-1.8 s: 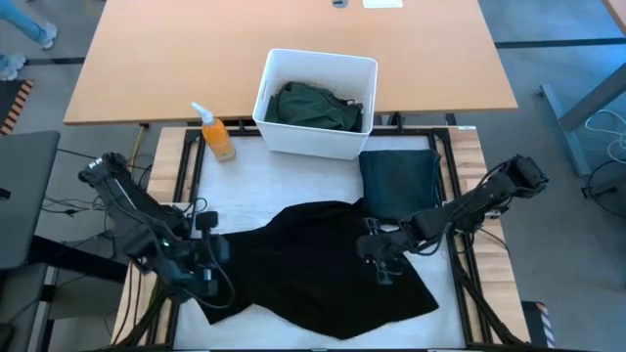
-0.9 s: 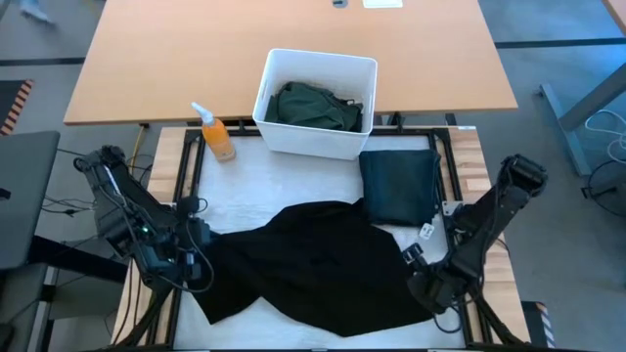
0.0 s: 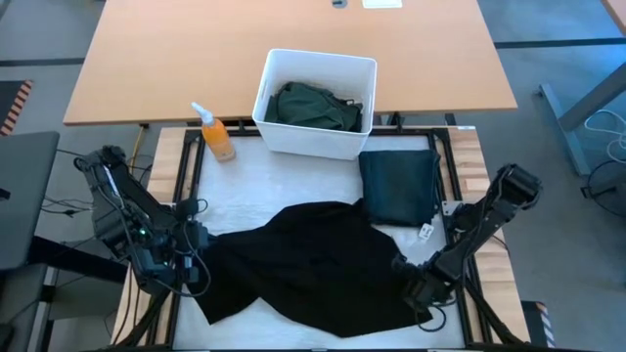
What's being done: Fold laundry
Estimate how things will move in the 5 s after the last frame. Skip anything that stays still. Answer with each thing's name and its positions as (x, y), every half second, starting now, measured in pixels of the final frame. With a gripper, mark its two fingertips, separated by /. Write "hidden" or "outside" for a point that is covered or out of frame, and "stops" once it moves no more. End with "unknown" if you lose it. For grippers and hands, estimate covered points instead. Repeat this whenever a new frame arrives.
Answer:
black t-shirt: (312, 267) (311, 275) (305, 273) (291, 252) (285, 248) (294, 262) (298, 262) (299, 252) (304, 245) stops
robot's left gripper: (221, 240)/(221, 240) (223, 268)/(223, 268) (213, 288)/(213, 288) (206, 177)/(206, 177) (216, 205)/(216, 205) (214, 262)/(214, 262) (216, 183)/(216, 183) (210, 195)/(210, 195) (207, 198)/(207, 198) (209, 190)/(209, 190) (210, 179)/(210, 179)
robot's right gripper: (410, 285)/(406, 282) (405, 299)/(405, 298) (400, 264)/(400, 264) (384, 194)/(384, 193) (395, 227)/(395, 227) (396, 251)/(396, 250) (384, 207)/(384, 207) (397, 214)/(397, 214) (447, 171)/(447, 171) (445, 168)/(445, 167) (442, 148)/(442, 147)

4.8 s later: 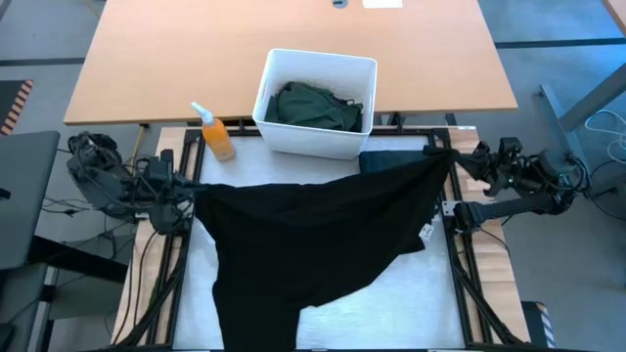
black t-shirt: (305, 241) (304, 241) (294, 239) (301, 238) (323, 225) (336, 218) (336, 218) (337, 216) (338, 216) (342, 232) (344, 222)
robot's left gripper: (210, 189)/(210, 189) (217, 188)/(217, 188) (215, 254)/(215, 254) (225, 225)/(225, 225) (232, 232)/(232, 232) (266, 222)/(266, 222) (263, 240)/(263, 240) (251, 265)/(251, 265) (272, 222)/(272, 222) (261, 276)/(261, 276) (261, 246)/(261, 246)
robot's right gripper: (447, 156)/(447, 156) (417, 153)/(418, 152) (418, 196)/(418, 196) (425, 162)/(425, 161) (453, 132)/(454, 131) (462, 126)/(463, 126) stops

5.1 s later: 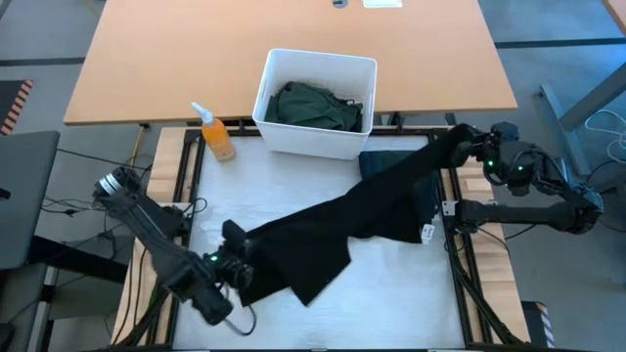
black t-shirt: (344, 219) (328, 231) (327, 244) (340, 269) (329, 258) (321, 230) (319, 224) stops
robot's left gripper: (261, 242)/(261, 242) (237, 242)/(237, 242) (199, 251)/(199, 251) (170, 338)/(170, 338) (221, 201)/(221, 201) (224, 167)/(224, 167) (220, 180)/(220, 180) (217, 171)/(217, 171) (205, 151)/(213, 154) (205, 148)/(213, 154) (226, 176)/(231, 183)
robot's right gripper: (460, 125)/(461, 125) (432, 157)/(432, 157) (468, 159)/(468, 159) (507, 152)/(507, 151) (446, 123)/(446, 123) (423, 136)/(424, 136) (428, 135)/(429, 134) (431, 134)/(434, 133) (432, 128)/(445, 123) (442, 132)/(457, 126) (417, 153)/(428, 146)

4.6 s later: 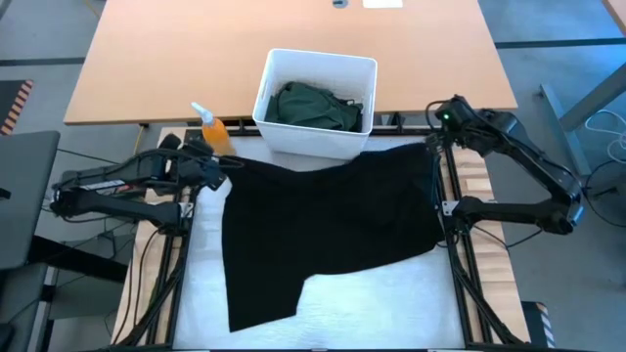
black t-shirt: (319, 220) (319, 220) (315, 229) (312, 238) (309, 251) (307, 260) (308, 259) (308, 258) (306, 255) (303, 251) (301, 250)
robot's left gripper: (203, 147)/(211, 154) (243, 194)/(246, 201) (254, 258)/(254, 265) (229, 314)/(229, 314) (226, 322)/(226, 322) (224, 307)/(224, 307) (231, 292)/(231, 292) (263, 220)/(263, 221) (261, 198)/(263, 203) (248, 186)/(248, 186) (239, 192)/(239, 192)
robot's right gripper: (443, 133)/(458, 127) (405, 163)/(415, 154) (358, 240)/(360, 229) (357, 265)/(358, 264) (369, 303)/(369, 302) (385, 218)/(385, 217) (389, 229)/(390, 223) (375, 231)/(377, 223) (366, 246)/(368, 238) (371, 259)/(373, 251) (379, 277)/(382, 269)

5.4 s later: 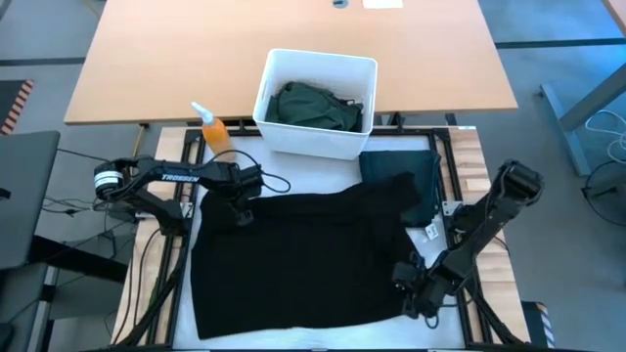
robot's left gripper: (240, 212)/(240, 212) (249, 198)/(249, 198) (251, 197)/(253, 205) (253, 199)/(254, 209) (253, 200)/(254, 209) (250, 231)/(249, 240) (247, 247)/(247, 256) (240, 252)/(240, 260) (235, 251)/(235, 256) (234, 253)/(234, 253) (237, 236)/(237, 236)
robot's right gripper: (393, 295)/(394, 287) (390, 248)/(391, 240) (396, 216)/(398, 208) (394, 213)/(397, 200) (407, 214)/(409, 202) (408, 210)/(408, 203) (408, 207)/(408, 206) (408, 207)/(408, 206) (410, 207)/(410, 206) (414, 205)/(414, 204) (416, 197)/(416, 196)

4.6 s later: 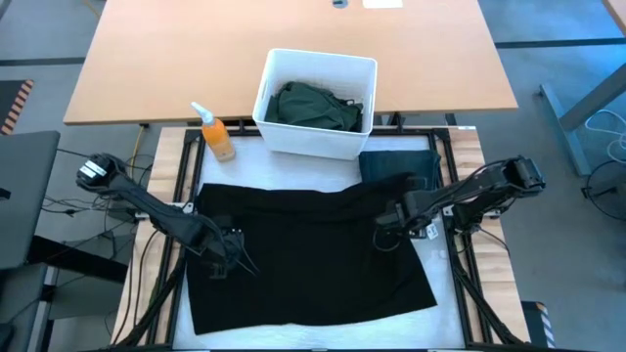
robot's left gripper: (233, 252)/(233, 252) (238, 221)/(238, 221) (213, 163)/(213, 163) (220, 216)/(220, 216) (222, 229)/(222, 232) (228, 229)/(228, 237) (230, 229)/(230, 237) (231, 230)/(231, 237) (227, 230)/(228, 237) (226, 231)/(226, 238) (224, 235)/(225, 242)
robot's right gripper: (417, 203)/(417, 202) (412, 194)/(412, 193) (408, 189)/(408, 188) (407, 223)/(407, 222) (405, 232)/(405, 226) (409, 251)/(415, 242) (405, 239)/(412, 233) (401, 239)/(404, 235) (427, 255)/(427, 255) (429, 258)/(433, 255) (413, 242)/(422, 236)

